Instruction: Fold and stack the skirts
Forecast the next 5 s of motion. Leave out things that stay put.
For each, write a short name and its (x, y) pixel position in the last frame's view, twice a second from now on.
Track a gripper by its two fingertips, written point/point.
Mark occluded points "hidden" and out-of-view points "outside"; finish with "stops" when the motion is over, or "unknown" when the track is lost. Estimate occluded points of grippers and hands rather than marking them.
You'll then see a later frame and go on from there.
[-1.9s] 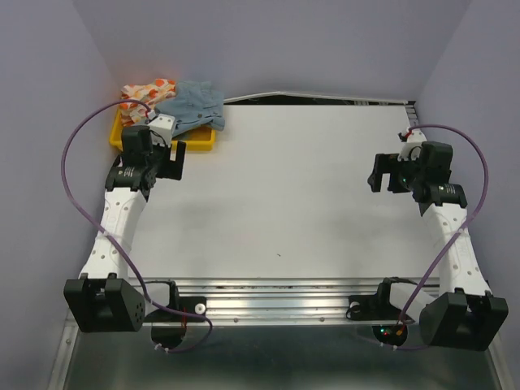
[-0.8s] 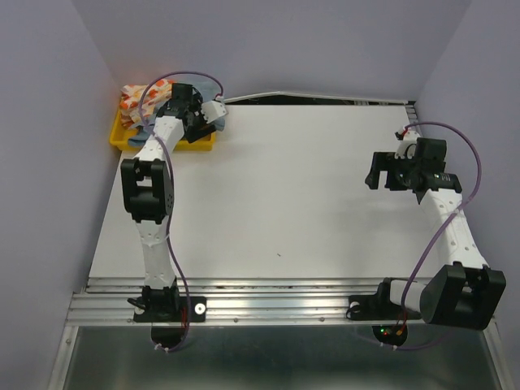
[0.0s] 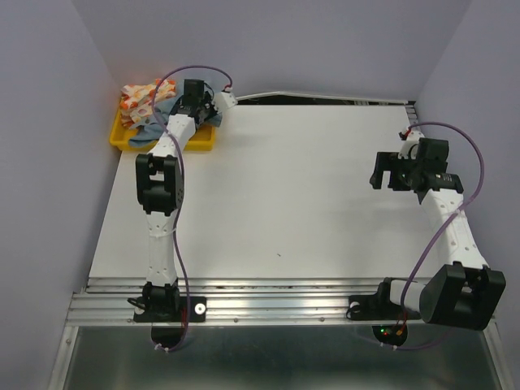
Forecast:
blue denim skirt: (178, 115) (191, 105) (248, 176) (268, 197) (270, 199) (268, 199) (260, 202) (262, 207) (262, 207) (261, 210) (273, 191)
robot's left gripper: (201, 112)/(201, 112) (192, 58)/(192, 58) (278, 120)/(278, 120) (297, 213)/(297, 219) (251, 183)/(256, 191) (232, 207)/(233, 208) (253, 238)/(253, 238) (252, 136)/(258, 145) (263, 141)/(270, 147) (275, 160)/(276, 160) (257, 128)/(257, 128)
robot's right gripper: (371, 179)/(399, 180) (370, 173)/(397, 173) (362, 169)/(387, 171) (354, 183)/(373, 187) (327, 199)/(339, 204) (315, 223)/(315, 223) (319, 176)/(323, 174) (336, 162)/(357, 160) (329, 183)/(343, 188) (325, 190)/(325, 190) (345, 136)/(345, 136)

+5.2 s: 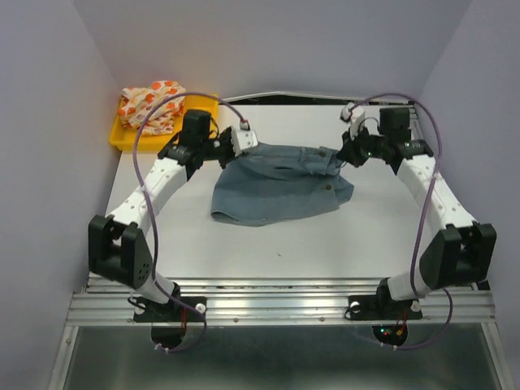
blue denim skirt: (278, 184) (266, 211) (265, 211) (265, 211) (272, 202) (284, 185) (284, 184) (289, 147) (291, 121) (288, 144) (291, 149)
robot's left gripper: (246, 153)/(246, 153) (223, 201)/(226, 224) (208, 183)/(225, 197) (199, 191)/(218, 199) (209, 188)/(229, 195) (248, 188)/(264, 194) (254, 191)/(257, 193) (231, 104)/(231, 104) (227, 97)/(227, 97) (224, 110)/(224, 110) (224, 97)/(224, 97)
robot's right gripper: (341, 155)/(341, 155) (338, 214)/(351, 192) (282, 206)/(289, 191) (282, 206)/(284, 201) (301, 144)/(301, 144) (302, 149)/(303, 149) (314, 147)/(315, 147) (343, 108)/(343, 108) (363, 71)/(364, 70) (367, 95)/(367, 94) (370, 76)/(371, 75)

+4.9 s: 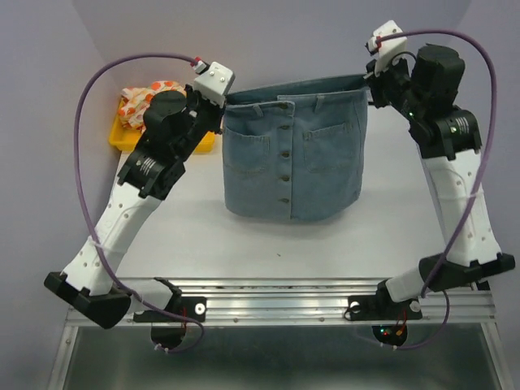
blue denim skirt: (293, 149) (282, 152) (283, 207) (288, 201) (288, 201) (290, 204) (278, 204) (272, 204) (275, 205) (284, 200) (284, 200)
robot's left gripper: (222, 95)/(222, 95) (214, 133)/(214, 133) (211, 146)/(211, 146) (219, 104)/(242, 112) (215, 151)/(231, 159) (233, 202)/(236, 204) (246, 156)/(251, 160) (234, 169)/(242, 177) (234, 237)/(236, 243) (230, 211)/(235, 221) (262, 193)/(266, 215)
robot's right gripper: (376, 74)/(376, 73) (381, 117)/(382, 117) (369, 132)/(369, 132) (337, 118)/(360, 104) (338, 142)/(349, 134) (339, 184)/(339, 184) (318, 233)/(319, 232) (322, 211)/(323, 210) (333, 229)/(334, 228) (326, 234)/(329, 231) (352, 186)/(365, 183)

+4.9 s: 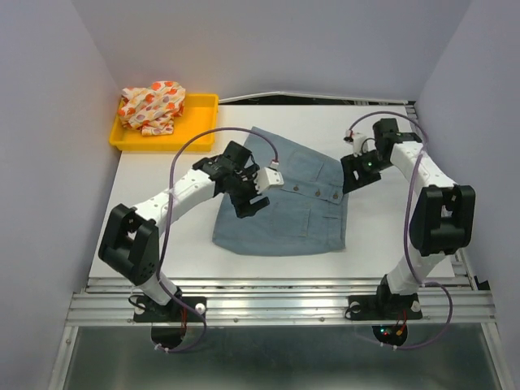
blue denim skirt: (284, 200) (284, 200) (296, 214) (299, 221) stops
robot's left gripper: (249, 193)/(255, 215) (267, 198)/(271, 211) (282, 238)/(283, 246) (273, 163)/(280, 178) (252, 150)/(260, 162) (251, 153)/(257, 163) (249, 153)/(254, 163) (246, 152)/(253, 163) (246, 152)/(253, 163) (244, 152)/(251, 164) (244, 141)/(251, 154)
robot's right gripper: (343, 192)/(357, 187) (346, 159)/(359, 157) (339, 166)/(348, 162) (333, 170)/(341, 165) (340, 170)/(349, 163) (345, 172)/(350, 166) (353, 166)/(360, 160) (348, 172)/(356, 166) (348, 165)/(355, 160) (344, 172)/(344, 171) (344, 172)/(345, 171)

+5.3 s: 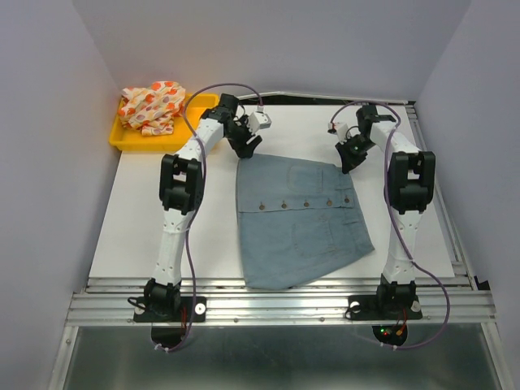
blue denim skirt: (298, 220) (296, 210) (295, 196) (299, 199) (305, 203) (305, 206) (305, 209) (304, 208) (293, 202) (281, 195) (279, 197)
robot's left gripper: (245, 144)/(252, 156) (246, 153)/(246, 153) (237, 124)/(237, 124) (248, 196)/(248, 196) (253, 203)/(253, 203) (265, 226)/(266, 228) (258, 215)/(265, 235) (258, 217)/(264, 225) (257, 173)/(264, 179) (231, 150)/(244, 158) (241, 174)/(248, 175)
robot's right gripper: (344, 171)/(345, 171) (344, 168)/(344, 167) (348, 134)/(349, 133) (351, 173)/(351, 172) (351, 164)/(352, 163) (359, 181)/(365, 170) (373, 182)/(391, 159) (344, 166)/(354, 154) (335, 226)/(340, 212) (304, 205)/(315, 191) (303, 233)/(312, 222)

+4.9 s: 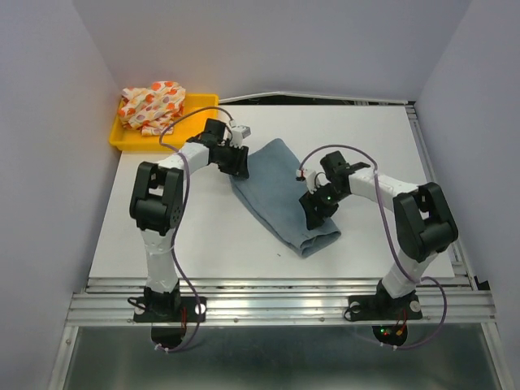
blue denim skirt: (283, 196) (266, 202) (266, 202) (275, 191) (282, 181) (282, 181) (282, 181) (282, 181) (283, 182) (280, 183) (275, 186)
robot's left gripper: (241, 173)/(249, 176) (243, 157)/(255, 160) (244, 176)/(248, 179) (246, 201)/(251, 206) (219, 171)/(230, 196) (236, 208)/(232, 232) (257, 210)/(252, 231) (259, 221)/(257, 225) (261, 220)/(260, 222) (264, 209)/(259, 229) (260, 213)/(254, 234)
robot's right gripper: (307, 229)/(317, 219) (272, 235)/(280, 226) (279, 166)/(287, 165) (282, 159)/(291, 161) (271, 173)/(283, 170) (257, 205)/(267, 202) (257, 205)/(266, 202) (257, 205)/(266, 203) (260, 197)/(273, 192) (273, 182)/(284, 177) (269, 185)/(280, 180)

